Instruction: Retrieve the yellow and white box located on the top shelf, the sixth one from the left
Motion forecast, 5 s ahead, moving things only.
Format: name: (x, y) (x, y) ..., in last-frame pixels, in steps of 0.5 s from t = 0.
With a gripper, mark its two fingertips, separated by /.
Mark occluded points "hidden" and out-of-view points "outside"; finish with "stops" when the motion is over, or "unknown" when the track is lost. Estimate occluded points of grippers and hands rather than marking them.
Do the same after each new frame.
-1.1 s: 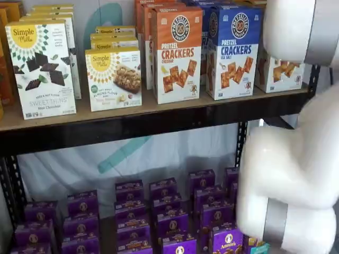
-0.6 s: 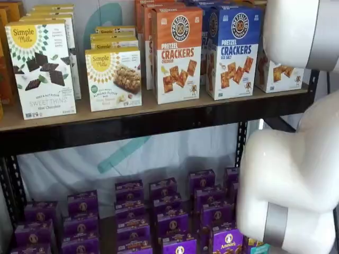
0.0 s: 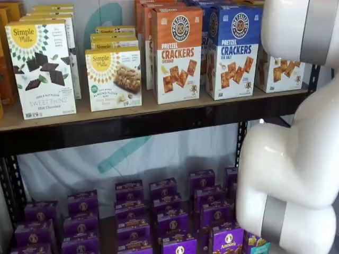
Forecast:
robot gripper: (272, 39)/(320, 35) (272, 36)/(319, 32) (273, 33)/(320, 29) (273, 30)/(320, 27) (273, 29)/(319, 26) (273, 29)/(319, 25) (272, 29)/(318, 25) stops

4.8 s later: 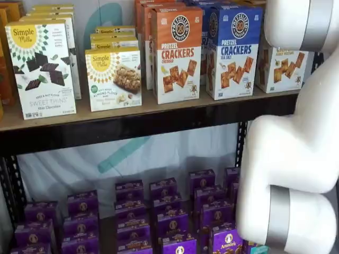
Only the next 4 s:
yellow and white pretzel cracker box: (283, 47) (283, 47) (283, 47) (283, 47) (285, 47) (290, 47) (295, 50) (298, 61) (296, 73)
robot gripper: (269, 29)/(315, 25) (269, 29)/(315, 25) (270, 29)/(314, 26) (271, 30)/(312, 26) (273, 30)/(313, 27) (277, 32)/(317, 29) (281, 37)/(323, 34) (283, 48)/(327, 45) (281, 61)/(326, 57)

